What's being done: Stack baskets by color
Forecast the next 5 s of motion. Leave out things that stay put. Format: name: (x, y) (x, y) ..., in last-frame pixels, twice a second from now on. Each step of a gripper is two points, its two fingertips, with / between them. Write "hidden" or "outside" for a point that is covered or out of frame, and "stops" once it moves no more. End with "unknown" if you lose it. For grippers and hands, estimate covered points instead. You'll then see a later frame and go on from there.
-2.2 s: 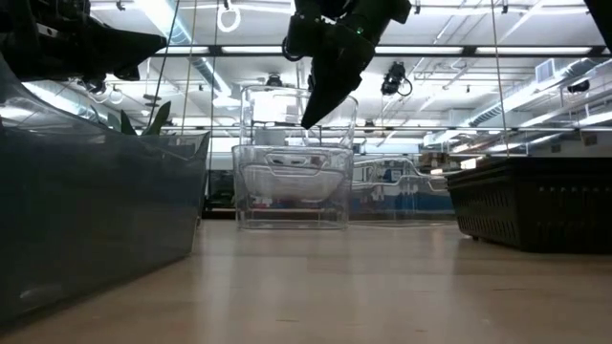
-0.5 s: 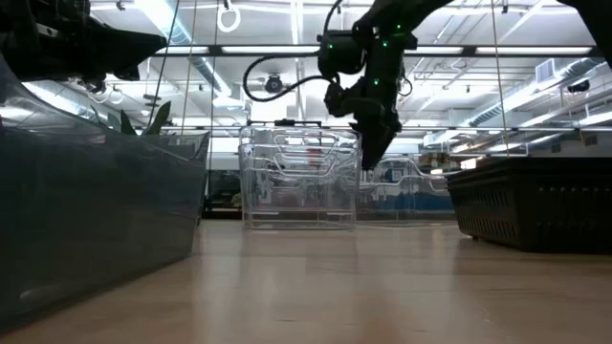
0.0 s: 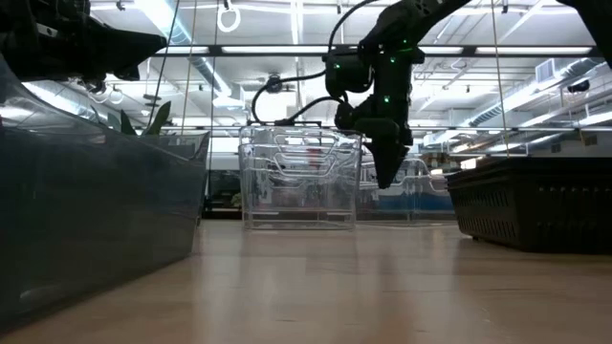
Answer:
clear plastic bin: (300, 170) (300, 170) (300, 170) (303, 168) (306, 167) (309, 165) (317, 160) (318, 160) (331, 160) (347, 161) (365, 162)
clear plastic bin: (300, 187) (300, 187) (300, 187) (303, 186) (306, 185) (309, 184) (317, 182) (318, 182) (331, 182) (347, 182) (365, 183)
clear plastic bin: (404, 190) (405, 183) (394, 128) (367, 125) (339, 123) (312, 120) (317, 118) (318, 133) (332, 138) (348, 139) (366, 141)
robot's right gripper: (381, 189)/(384, 188) (412, 184)/(412, 183) (400, 124)/(400, 124) (341, 76)/(341, 76) (319, 106)/(319, 106) (346, 104)/(346, 104) (359, 86)/(357, 90) (355, 65)/(350, 75) (326, 137)/(325, 138) (368, 167)/(367, 168) (415, 160)/(415, 159)

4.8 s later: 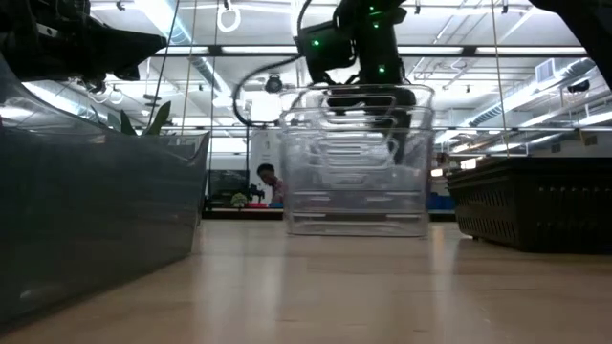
clear plastic bin: (357, 161) (377, 162) (389, 162) stops
clear plastic bin: (357, 183) (377, 184) (389, 184) stops
clear plastic bin: (358, 140) (377, 142) (389, 142) stops
robot's left gripper: (162, 42)/(160, 42) (162, 43)/(160, 42) (162, 43)/(160, 42) (162, 43)/(160, 42) (162, 42)/(160, 42) (162, 42)/(160, 42) (162, 43)/(160, 42) (162, 43)/(160, 42) (162, 43)/(160, 42) (162, 41)/(160, 41) (157, 14)/(156, 13)
robot's right gripper: (397, 164)/(397, 164) (422, 160)/(422, 159) (417, 153)/(417, 152) (381, 76)/(382, 77) (401, 44)/(401, 46) (427, 76)/(427, 77) (460, 99)/(460, 99) (485, 85)/(485, 85) (507, 72)/(506, 73) stops

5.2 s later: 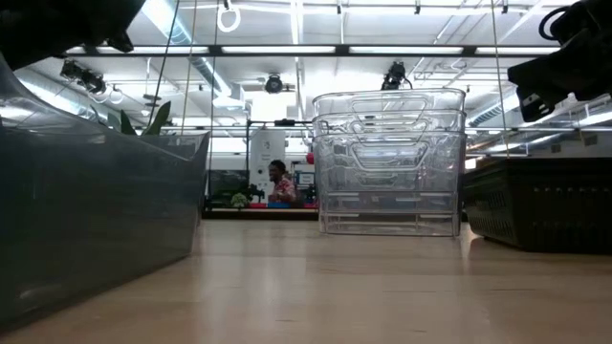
gray translucent bin: (91, 199) (91, 199) (91, 199) (91, 199) (91, 199) (91, 199) (92, 198) (91, 188) (104, 118) (129, 49) (138, 62)
robot's left gripper: outside (182, 21)/(181, 21) (198, 6)/(197, 5) (175, 90)/(175, 88) (165, 104)/(156, 84) (167, 137)/(154, 129) (161, 182)/(145, 181) (144, 189)/(141, 189) (149, 161)/(149, 161) (198, 68)/(198, 68) (191, 71)/(191, 71)
robot's right gripper: (507, 76)/(505, 77) (508, 75)/(506, 76) (508, 75)/(506, 76) (508, 75)/(506, 76) (508, 72)/(506, 74) (507, 71)/(506, 73) (507, 71)/(506, 72) (507, 67)/(505, 68) stops

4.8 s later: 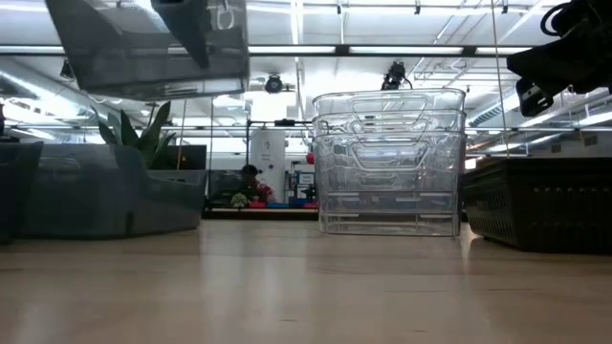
gray translucent bin: (148, 40) (122, 96) (101, 103) (97, 120) (97, 135) (96, 150) (96, 163) (98, 171) stops
robot's left gripper: (202, 63)/(202, 63) (181, 79)/(181, 79) (172, 94)/(172, 94) (172, 112)/(172, 111) (176, 111)/(176, 111) (173, 132)/(173, 132) (162, 161)/(161, 161) (180, 160)/(173, 161) (177, 130)/(172, 129) (102, 100)/(97, 95) (14, 74)/(2, 67)

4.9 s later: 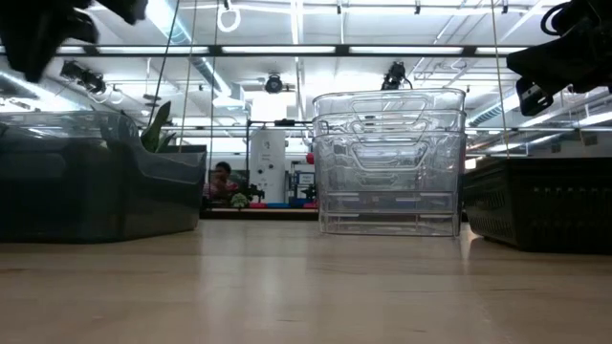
gray translucent bin: (4, 189) (4, 189) (4, 189) (4, 189) (4, 189) (4, 189) (4, 189) (4, 185) (4, 183) (8, 136) (33, 43)
robot's left gripper: (34, 80)/(23, 73) outside outside outside outside outside outside outside outside outside outside

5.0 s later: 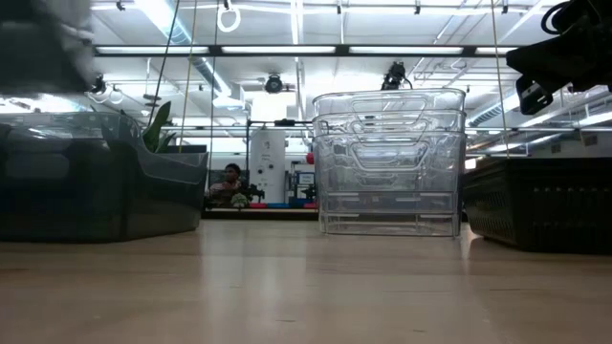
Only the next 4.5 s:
gray translucent bin: (33, 43) (126, 17) (113, 49) (99, 80) (99, 75) (98, 97) (99, 126) (99, 146) stops
robot's left gripper: outside (146, 27)/(146, 27) (159, 66)/(159, 66) (161, 73)/(160, 73) (163, 90)/(163, 90) (161, 114)/(161, 114) (175, 130)/(169, 128) (166, 140)/(155, 140) (171, 146)/(168, 144) (184, 154)/(184, 151)

